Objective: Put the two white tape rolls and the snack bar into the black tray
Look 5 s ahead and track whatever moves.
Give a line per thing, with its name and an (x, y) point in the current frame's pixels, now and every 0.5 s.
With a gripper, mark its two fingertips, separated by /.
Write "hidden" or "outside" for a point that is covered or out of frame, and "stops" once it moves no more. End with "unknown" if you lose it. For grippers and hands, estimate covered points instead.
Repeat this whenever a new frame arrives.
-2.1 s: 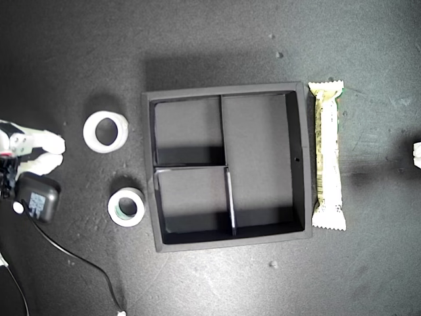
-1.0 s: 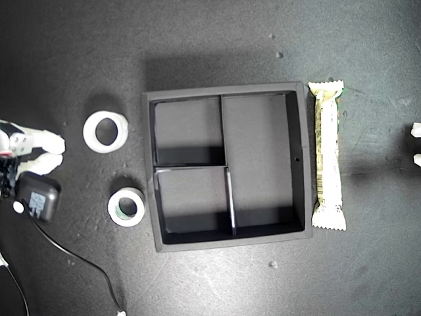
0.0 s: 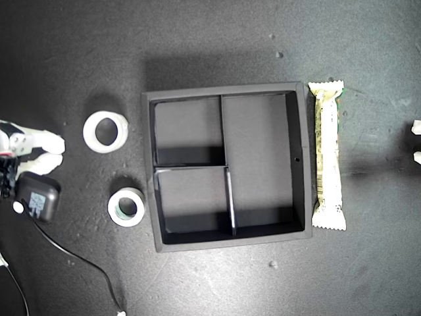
large white tape roll: (106, 132) (106, 132) (106, 132) (106, 132) (106, 132) (106, 132) (106, 132) (103, 130) (100, 123) (134, 117) (178, 126)
yellow-green snack bar: (328, 155) (328, 155) (328, 155) (328, 155) (328, 155) (328, 155) (328, 155) (328, 155) (329, 155) (332, 154) (343, 172)
left gripper: (64, 146)/(62, 159) (63, 146)/(61, 159) (72, 155)/(70, 168) (102, 175)/(101, 194) (110, 141)/(110, 166) (100, 132)/(89, 164) (107, 137)/(90, 166) (108, 129)/(95, 155) (105, 125)/(97, 146) (139, 123)/(129, 144) (187, 133)/(178, 149)
right gripper: (412, 128)/(414, 157) (415, 138)/(414, 153) (407, 130)/(405, 142) (397, 123)/(394, 136) (394, 124)/(391, 137) (406, 135)/(404, 147) (411, 148)/(412, 163) (371, 161)/(389, 174) (324, 156)/(358, 167) (311, 153)/(345, 162) (323, 175)/(351, 182)

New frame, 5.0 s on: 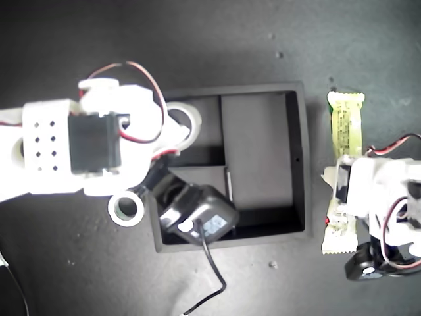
large white tape roll: (178, 126) (198, 129) (204, 130) (185, 122) stops
small white tape roll: (126, 208) (126, 208) (126, 208) (126, 208) (126, 207) (126, 207) (124, 207) (119, 207) (144, 206) (176, 204) (202, 200)
yellow-green snack bar: (343, 172) (290, 197) (272, 192) (263, 171) stops
left gripper: (187, 133)/(178, 149) (210, 134)/(199, 151) (221, 138)/(203, 160) (173, 147)/(155, 176) (122, 190)/(102, 226) (133, 208)/(115, 239) (132, 212)/(117, 241) (124, 209)/(116, 232) (149, 207)/(144, 229) (182, 205)/(180, 227) (211, 198)/(209, 225)
right gripper: (323, 175)/(351, 182) (268, 203)/(299, 209) (275, 213)/(302, 219) (291, 179)/(326, 193) (359, 81)/(385, 102) (414, 93)/(420, 114) (418, 107)/(420, 126) outside outside outside (394, 141)/(392, 153)

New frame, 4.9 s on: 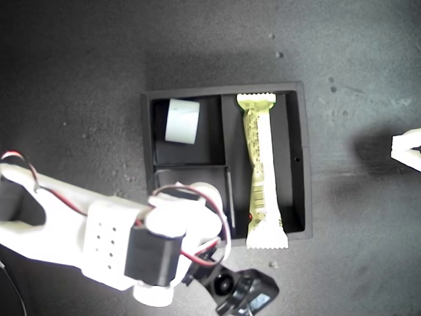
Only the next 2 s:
small white tape roll: (202, 203) (200, 188) (205, 187) stops
left gripper: (209, 203)/(208, 226) (220, 176)/(214, 220) (122, 126)/(95, 174) (91, 140)/(79, 168) (67, 151)/(65, 164)
right gripper: (393, 142)/(391, 154) (397, 138)/(396, 151) (414, 140)/(413, 152) stops

